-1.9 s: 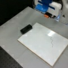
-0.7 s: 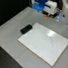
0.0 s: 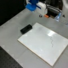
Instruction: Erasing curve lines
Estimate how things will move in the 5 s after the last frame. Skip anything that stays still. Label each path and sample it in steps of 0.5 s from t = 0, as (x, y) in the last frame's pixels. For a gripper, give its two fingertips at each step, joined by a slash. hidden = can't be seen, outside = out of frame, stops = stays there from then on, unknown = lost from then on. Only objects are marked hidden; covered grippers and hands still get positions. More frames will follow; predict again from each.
gripper: (34, 12)/(40, 17) (32, 12)/(37, 17) (29, 13)/(34, 17) (27, 16)/(32, 21) (26, 19)/(30, 24) (24, 20)/(29, 25) (24, 22)/(29, 27) (24, 23)/(29, 28) (23, 24)/(28, 29) (23, 25)/(28, 29) (24, 26)/(29, 30)

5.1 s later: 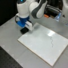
black whiteboard eraser: (26, 29) (26, 29) (26, 29) (26, 29) (26, 29) (26, 26) (31, 26) (35, 26) (40, 25) (43, 28) (45, 31)
gripper: (24, 26)/(29, 30) (24, 27)/(30, 31) (25, 27)/(30, 31) (25, 28)/(29, 31) (26, 28)/(29, 31) (26, 25)/(29, 28) (28, 22)/(31, 25) (34, 22)/(36, 25) (40, 23)/(42, 27) (45, 27)/(46, 30) (47, 30)/(49, 34)

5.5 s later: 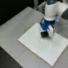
black whiteboard eraser: (48, 34) (49, 34) (51, 34) (50, 34) (50, 34) (50, 35) (51, 37) (51, 39) (51, 41) (52, 43) (52, 44)
gripper: (47, 32)/(49, 35) (49, 32)/(50, 35) (51, 32)/(52, 35) (50, 32)/(52, 35) (50, 32)/(51, 35) (50, 34)/(52, 37) (51, 36)/(52, 39) (50, 37)/(52, 41) (51, 39)/(53, 43) (52, 41)/(53, 45) (52, 42)/(53, 46)

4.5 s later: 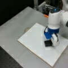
black whiteboard eraser: (52, 43) (52, 44) (53, 46) (53, 48) (53, 49) (54, 50) (54, 49) (50, 46) (45, 40) (40, 33) (34, 29)
gripper: (52, 41)/(53, 45) (52, 42)/(53, 46) (53, 43)/(54, 47) (53, 46)/(54, 51) (53, 47)/(54, 51) (54, 48)/(55, 52) (54, 48)/(55, 52) (50, 44)/(51, 49) (46, 39)/(48, 44) (40, 31)/(43, 36) (34, 26)/(37, 30)

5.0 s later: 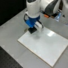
black whiteboard eraser: (34, 29) (29, 24) (28, 26) (27, 27) (26, 28) (25, 30) stops
gripper: (34, 26)/(37, 30) (29, 23)/(32, 25) (27, 24)/(30, 26) (24, 26)/(28, 28) (24, 28)/(27, 30) (24, 28)/(28, 30) (25, 28)/(28, 30) (24, 27)/(29, 31) (24, 24)/(30, 28) (28, 23)/(33, 27) (33, 25)/(39, 30)

